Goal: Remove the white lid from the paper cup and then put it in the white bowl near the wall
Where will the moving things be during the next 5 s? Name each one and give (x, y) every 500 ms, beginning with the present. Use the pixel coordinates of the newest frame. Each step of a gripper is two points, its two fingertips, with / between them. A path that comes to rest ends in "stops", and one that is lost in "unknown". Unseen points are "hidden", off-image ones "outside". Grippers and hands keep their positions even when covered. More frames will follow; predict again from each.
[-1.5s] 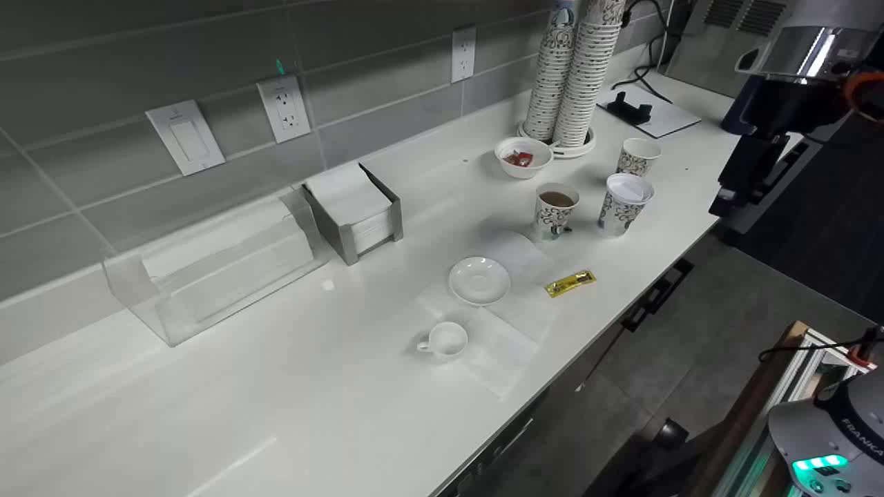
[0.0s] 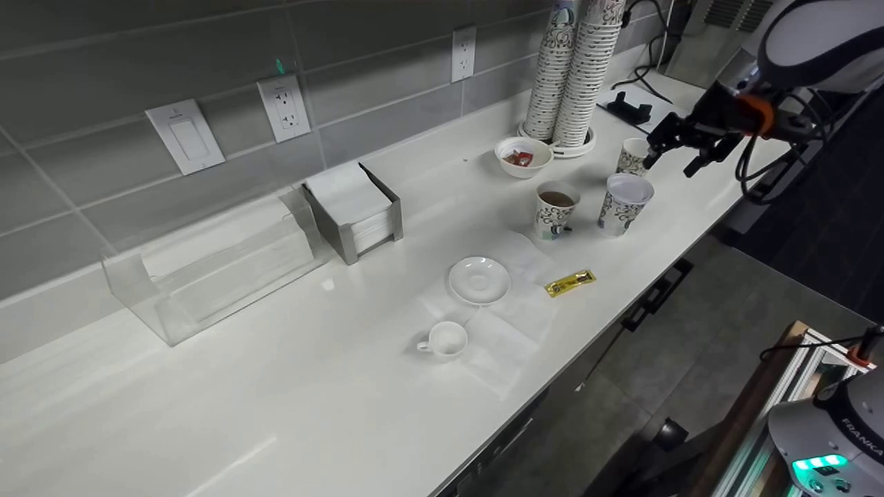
white plastic lid: (630, 188) (630, 188) (629, 188) (627, 188) (628, 185) (630, 179) (631, 170) (607, 151) (584, 132) (548, 128) (525, 142)
gripper: (686, 174)/(648, 167) (671, 187)/(643, 182) (655, 184)/(644, 182) (652, 191)/(641, 189) (648, 189)/(646, 189) (653, 174)/(651, 174) (653, 168)/(651, 167) (641, 150)/(639, 150) (611, 136)/(609, 135) (564, 133)/(563, 132) (542, 141)/(541, 139)

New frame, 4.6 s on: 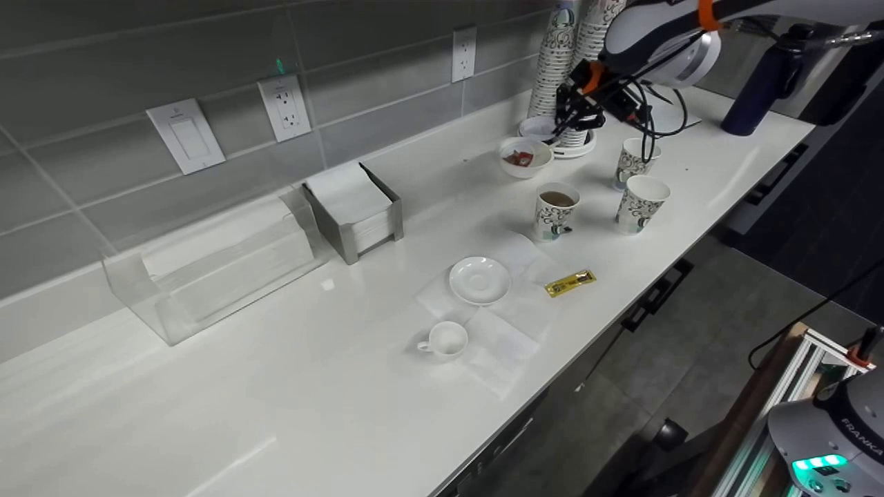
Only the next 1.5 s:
white plastic lid: (540, 128) (521, 145) stops
gripper: (557, 134)/(556, 133) (542, 143)/(538, 140) (563, 147)/(543, 135) (613, 144)/(579, 128)

